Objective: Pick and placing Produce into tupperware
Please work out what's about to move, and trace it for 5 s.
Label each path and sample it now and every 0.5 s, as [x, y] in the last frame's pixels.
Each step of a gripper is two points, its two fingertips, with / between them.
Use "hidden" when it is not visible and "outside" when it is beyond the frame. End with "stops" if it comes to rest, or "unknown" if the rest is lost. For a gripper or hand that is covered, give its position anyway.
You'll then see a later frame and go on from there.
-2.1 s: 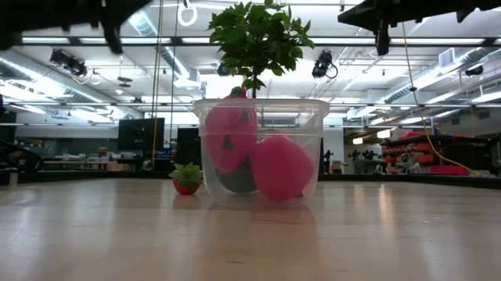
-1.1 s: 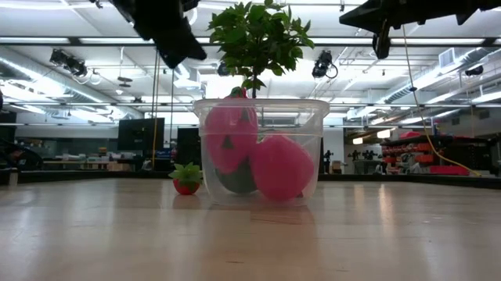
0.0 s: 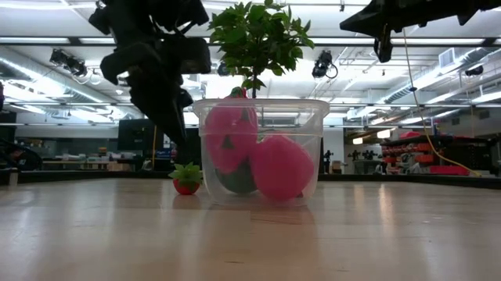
robot's left gripper: [184, 145]/[182, 144] [187, 151]/[183, 144] [185, 167]/[182, 160] [190, 174]/[186, 165] [191, 183]/[189, 173] [190, 182]/[189, 173] [190, 181]/[189, 175] [191, 179]/[190, 175] [191, 178]/[190, 174] [182, 156]/[181, 151] [188, 158]/[185, 151]

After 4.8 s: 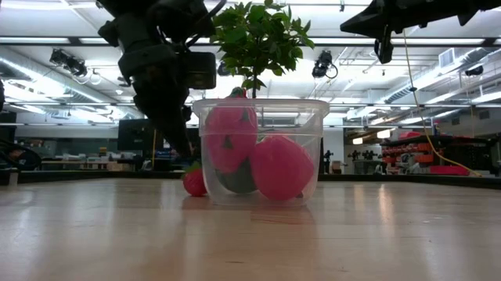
red toy strawberry: [196, 180] [196, 180] [196, 181] [198, 182] [204, 183] [205, 169] [196, 136] [220, 81] [255, 54] [267, 69] [284, 62]
robot's left gripper: [188, 157]/[186, 152] [188, 167]/[185, 158] [196, 173]/[197, 159] [196, 182]/[197, 169] [198, 177]/[198, 174] [198, 175]/[198, 175] [184, 141]/[184, 141] [197, 87]/[197, 87] [243, 44]/[243, 44] [254, 66]/[254, 66] [270, 63]/[270, 62]

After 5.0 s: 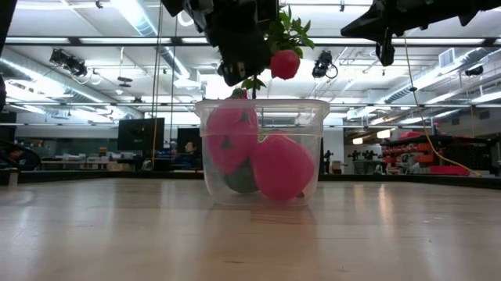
red toy strawberry: [284, 62] [278, 113] [275, 144] stops
robot's left gripper: [270, 63]/[270, 62] [271, 68]/[270, 57] [271, 70]/[270, 56] outside outside outside outside outside outside [146, 55]/[146, 55] [139, 80]/[139, 80]
robot's right gripper: [340, 33]/[340, 34] [340, 33]/[340, 34] [340, 33]/[340, 34] [340, 33]/[340, 34] [340, 33]/[340, 34] [340, 32]/[340, 33] [340, 33]/[340, 34] [340, 33]/[340, 34] [340, 36]/[340, 37] [342, 40]/[342, 40] [343, 46]/[343, 46]

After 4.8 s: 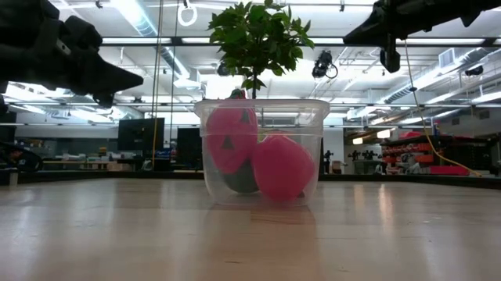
robot's left gripper: [142, 82]/[142, 82] [134, 76]/[134, 76] [128, 72]/[128, 72] [130, 73]/[130, 72] [130, 74]/[129, 74] [127, 86]/[127, 85] stops
robot's right gripper: [342, 41]/[342, 42] [344, 48]/[344, 49] [347, 42]/[347, 42] outside outside [388, 40]/[388, 40] [379, 77]/[379, 77] [375, 97]/[375, 97] [380, 77]/[380, 77] [388, 58]/[388, 58] [390, 72]/[390, 74]

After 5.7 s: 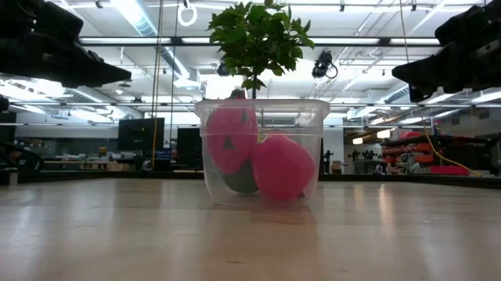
robot's left gripper: [130, 76]/[129, 76] [129, 70]/[127, 69] [133, 63]/[132, 61] [133, 57]/[132, 55] stops

